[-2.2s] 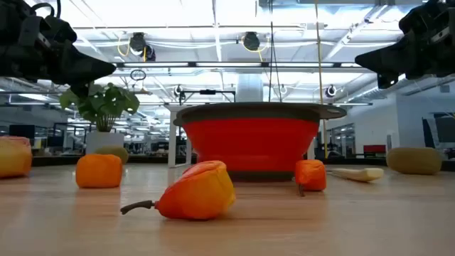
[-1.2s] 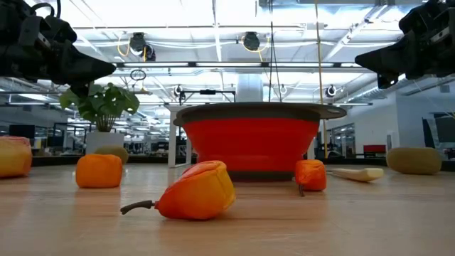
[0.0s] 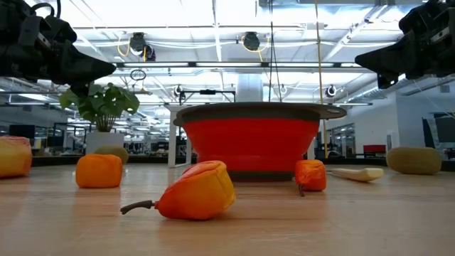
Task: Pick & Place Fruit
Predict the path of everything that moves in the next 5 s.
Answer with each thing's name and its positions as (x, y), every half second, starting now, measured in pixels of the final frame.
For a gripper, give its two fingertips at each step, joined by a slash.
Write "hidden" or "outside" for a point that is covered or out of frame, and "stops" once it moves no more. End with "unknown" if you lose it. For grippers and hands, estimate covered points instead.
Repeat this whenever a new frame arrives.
robot's right gripper: (357, 62)/(357, 62) (357, 62)/(357, 62) (357, 58)/(357, 58) (355, 44)/(355, 44) (333, 31)/(333, 31) (321, 39)/(321, 39) (311, 58)/(311, 62) (307, 67)/(309, 79) (302, 66)/(307, 79) (299, 83)/(307, 96) (297, 98)/(311, 114)

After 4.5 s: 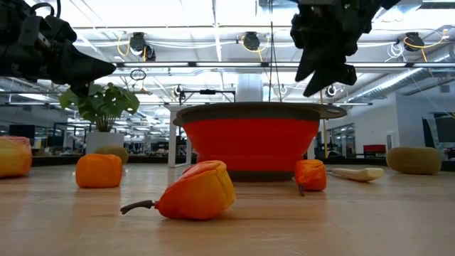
red collapsible colander: (252, 139) (252, 139) (252, 139) (252, 139) (252, 139) (256, 137) (262, 136) (241, 92) (234, 60) (260, 59) (286, 59)
robot's left gripper: (115, 69)/(114, 68) (115, 69)/(114, 68) (115, 69)/(114, 68) (115, 69)/(114, 68) (115, 69)/(114, 68) (115, 58)/(114, 57) (115, 56)/(114, 54) (111, 27)/(110, 25) (114, 25)/(113, 23) (143, 21)/(143, 18) (189, 24)/(189, 22)
robot's right gripper: (299, 83)/(307, 96) (297, 98)/(311, 114) (295, 107)/(309, 121) (302, 124)/(317, 135) (296, 127)/(309, 137) (300, 137)/(306, 141) (300, 135)/(301, 136) (274, 98)/(274, 99) (261, 62)/(261, 62) (280, 54)/(280, 55) (301, 61)/(301, 62)

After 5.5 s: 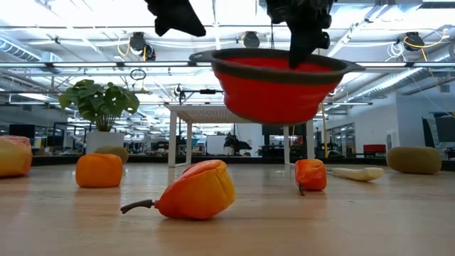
red collapsible colander: (275, 85) (268, 84) (259, 76) (250, 68) (239, 59) (227, 48) (221, 48) (212, 65) (229, 45) (233, 32) (225, 41)
robot's left gripper: (205, 37)/(205, 35) (212, 41)/(212, 40) (215, 38)/(216, 36) (212, 42)/(220, 30) (211, 50)/(223, 36) (222, 42)/(224, 40) (216, 48)/(217, 47) (206, 62)/(206, 62) (216, 56)/(217, 55) (218, 45)/(219, 44) (214, 54)/(214, 53)
robot's right gripper: (294, 68)/(294, 69) (289, 67)/(289, 68) (287, 66)/(287, 67) (278, 62)/(278, 62) (264, 46)/(264, 47) (260, 45)/(260, 46) (252, 36)/(257, 43) (267, 11)/(270, 20) (288, 25)/(288, 26) (323, 23)/(323, 23) (348, 25)/(348, 25)

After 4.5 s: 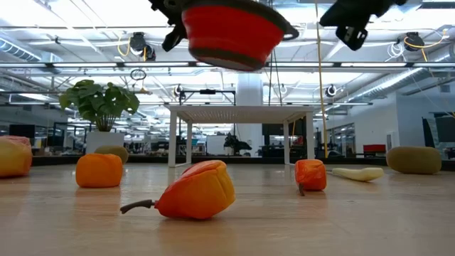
red collapsible colander: (233, 32) (225, 41) (218, 51) (217, 58) (217, 65) (218, 72) (216, 79) (215, 80) (215, 82) stops
robot's left gripper: (218, 45)/(219, 44) (214, 54)/(214, 53) (205, 61)/(206, 60) (200, 73)/(201, 72) (202, 76)/(202, 75) (206, 80)/(207, 80) (204, 86)/(205, 86) (204, 87)/(205, 86) (205, 87)/(205, 86) (202, 90)/(203, 89) (202, 90)/(203, 89)
robot's right gripper: (323, 23)/(323, 23) (348, 25)/(348, 25) (358, 16)/(358, 16) (360, 22)/(360, 22) stops

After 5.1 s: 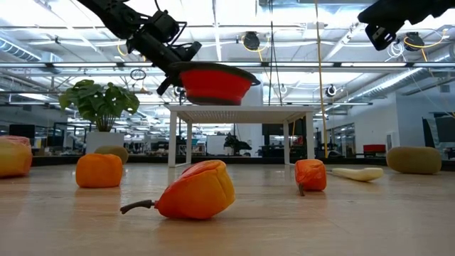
robot's left gripper: (203, 89)/(204, 88) (205, 88)/(206, 87) (204, 89)/(206, 87) (202, 90)/(206, 87) (201, 89)/(207, 85) (195, 90)/(202, 86) (191, 60)/(196, 55) (189, 25)/(190, 22) (185, 12)/(186, 11) (172, 9)/(172, 8) (128, 19)/(128, 18)
robot's right gripper: (360, 20)/(359, 20) (359, 19)/(359, 19) (359, 19)/(359, 19) (360, 19)/(360, 19) (360, 19)/(360, 19) (360, 19)/(360, 19) (360, 19)/(360, 19) (360, 20)/(360, 20) (366, 29)/(366, 29) (379, 21)/(379, 21) (375, 35)/(375, 35)

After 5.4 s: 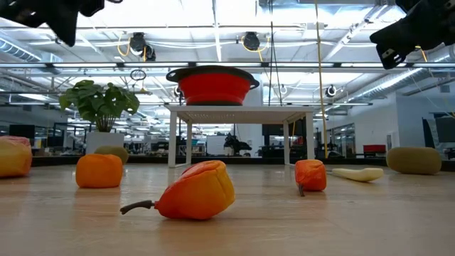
yellow-pink plush mango: (7, 156) (7, 156) (7, 156) (7, 156) (7, 156) (7, 156) (12, 152) (38, 131) (64, 110) hidden hidden
robot's left gripper: (71, 47)/(71, 47) (43, 62)/(51, 60) (5, 70)/(51, 71) outside/(52, 84) outside/(29, 134) outside/(34, 154) outside/(36, 168) outside/(21, 168) (20, 146)/(58, 138) (129, 73)/(143, 53) outside

